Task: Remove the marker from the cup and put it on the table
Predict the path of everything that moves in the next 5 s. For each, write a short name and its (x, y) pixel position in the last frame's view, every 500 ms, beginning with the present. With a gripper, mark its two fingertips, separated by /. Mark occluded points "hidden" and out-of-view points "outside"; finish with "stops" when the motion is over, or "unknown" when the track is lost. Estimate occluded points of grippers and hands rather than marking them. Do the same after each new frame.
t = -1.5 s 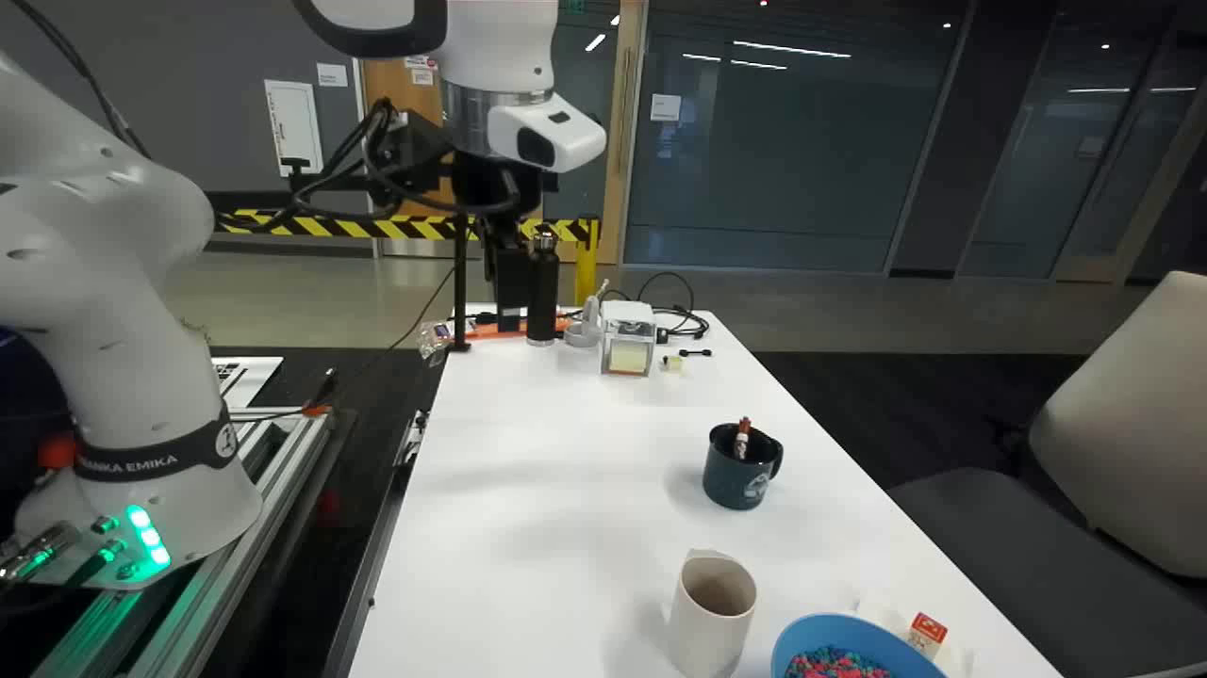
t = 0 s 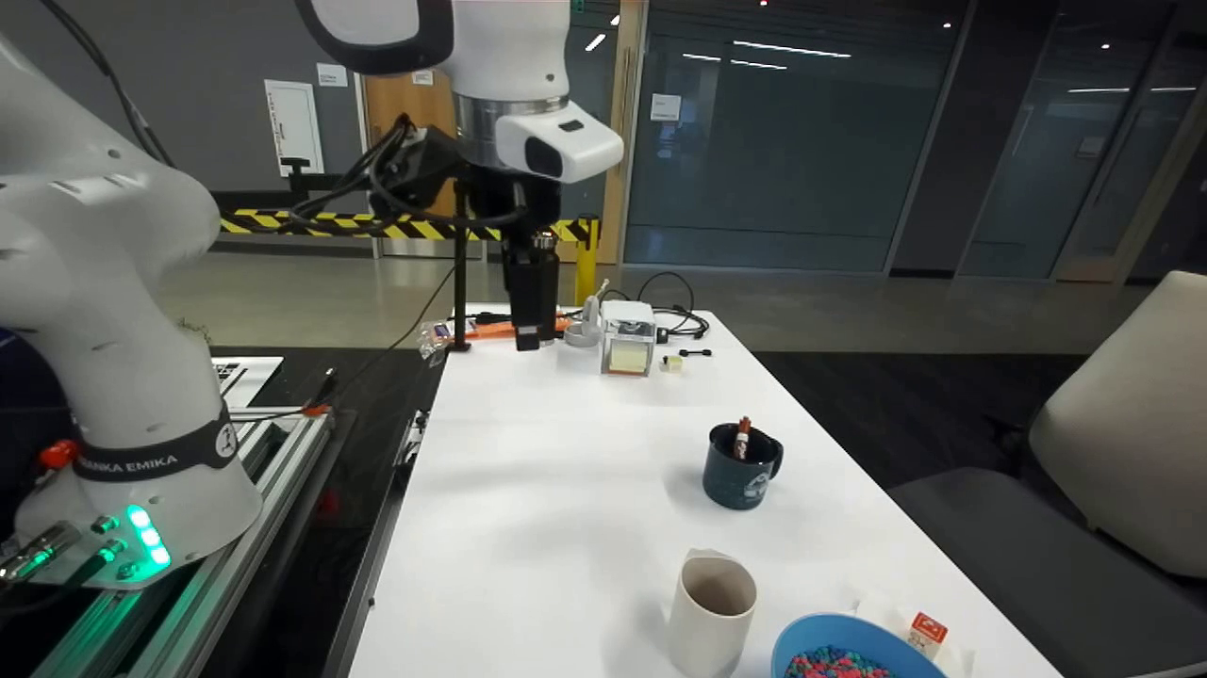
gripper: (528, 349)/(524, 301) (583, 343)/(574, 298) (608, 348)/(595, 306) (624, 355)/(609, 313) (659, 364)/(639, 323) (681, 359)/(655, 322) (674, 369)/(648, 331) (656, 370)/(633, 331) (661, 382)/(637, 343) (717, 406)/(684, 366) (753, 397)/(711, 362)

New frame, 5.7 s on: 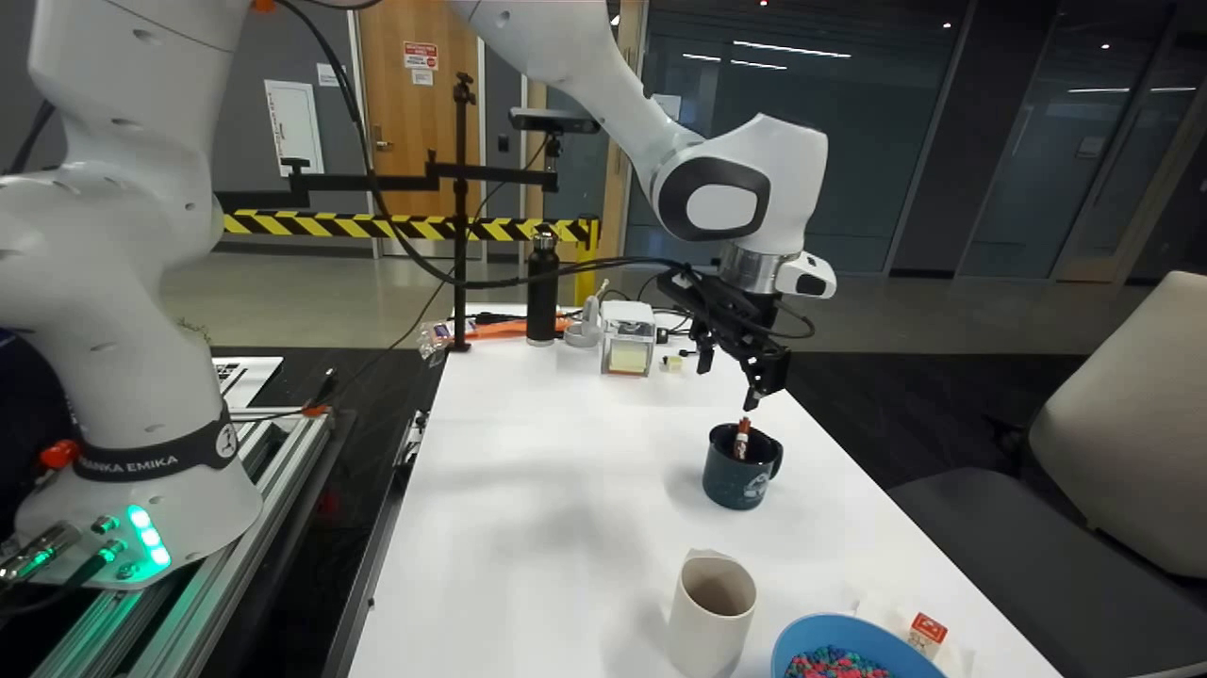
gripper: (749, 409)/(706, 375) (760, 414)/(716, 381) (763, 434)/(719, 399) (761, 439)/(717, 404) (770, 448)/(725, 414) (786, 442)/(738, 411) (781, 441)/(735, 412) (786, 432)/(738, 406) (774, 427)/(727, 401) stops

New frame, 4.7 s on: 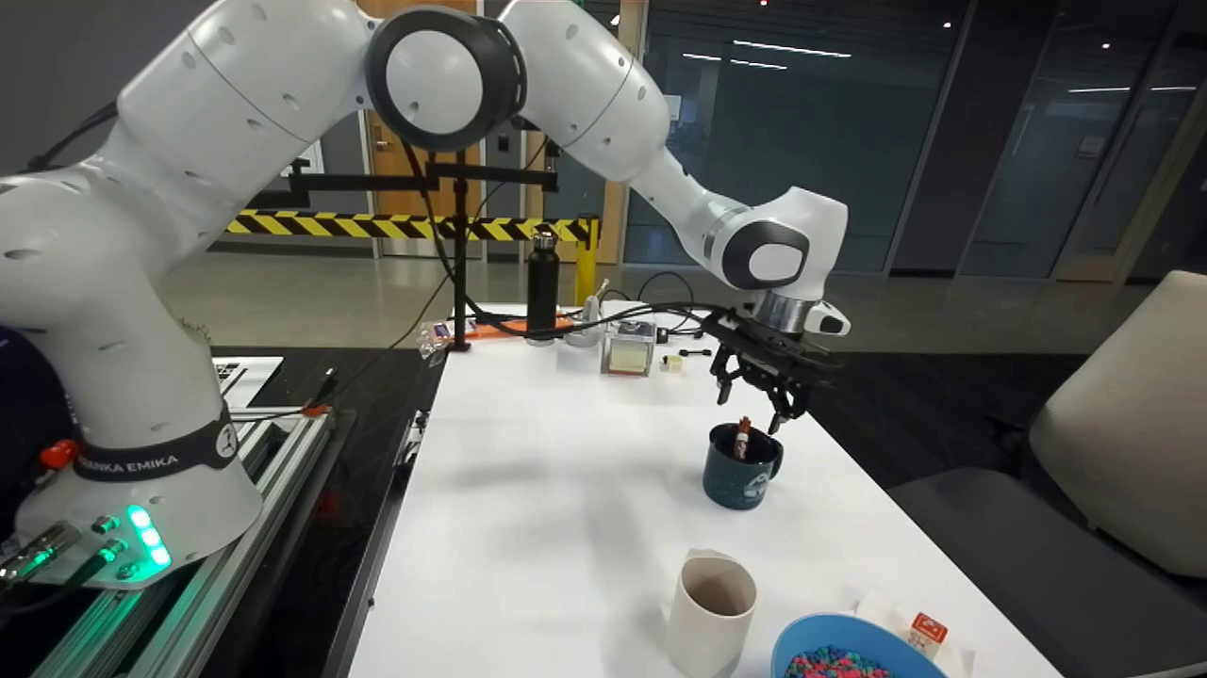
red and white marker: (739, 454) (739, 454) (739, 454) (733, 452) (730, 451) (733, 446) (749, 416) (761, 387) (756, 371) (744, 378) (731, 395)
gripper: (772, 433)/(725, 406) (770, 434)/(723, 407) (756, 434)/(729, 418) (748, 429)/(738, 423) (748, 429)/(739, 423) (752, 423)/(742, 418) (767, 388)/(757, 384) (778, 357)/(768, 354) (771, 336)/(760, 334) (754, 351)/(745, 348) (741, 369)/(731, 367)

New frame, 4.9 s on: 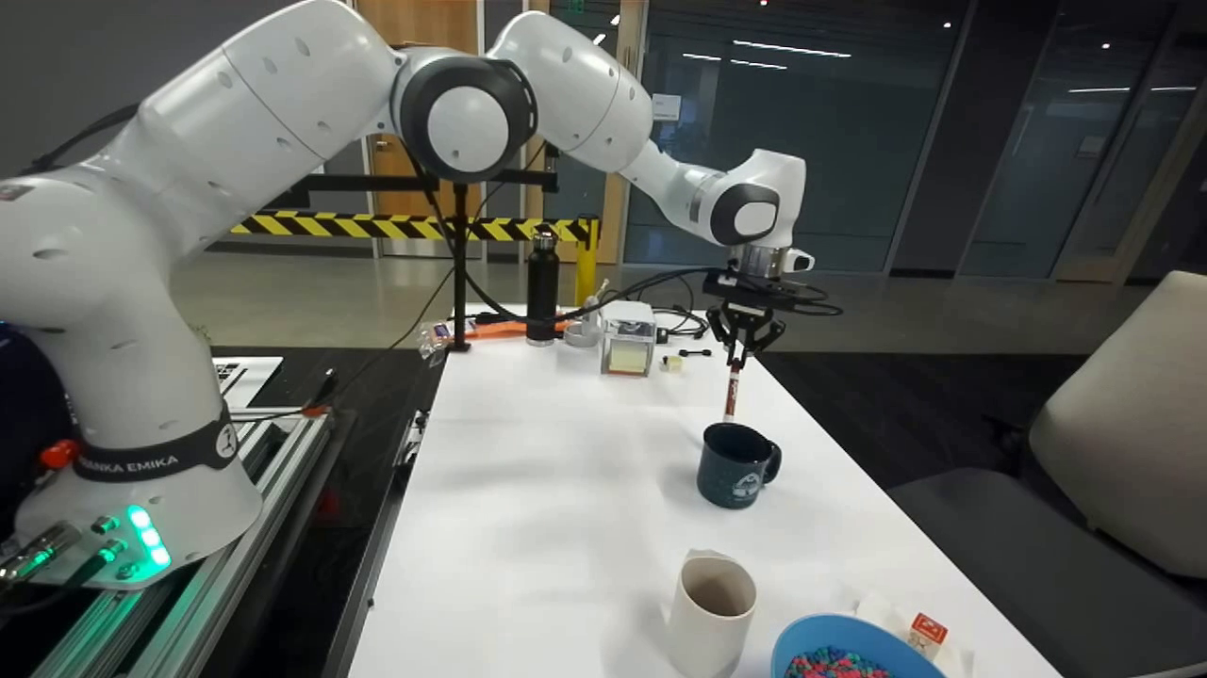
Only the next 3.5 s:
gripper: (742, 367)/(732, 365) (734, 379)/(724, 377) (740, 385)/(716, 377) (754, 383)/(706, 369) (756, 383)/(708, 369) (779, 375)/(729, 359) (787, 382)/(739, 362) (781, 388)/(736, 366)

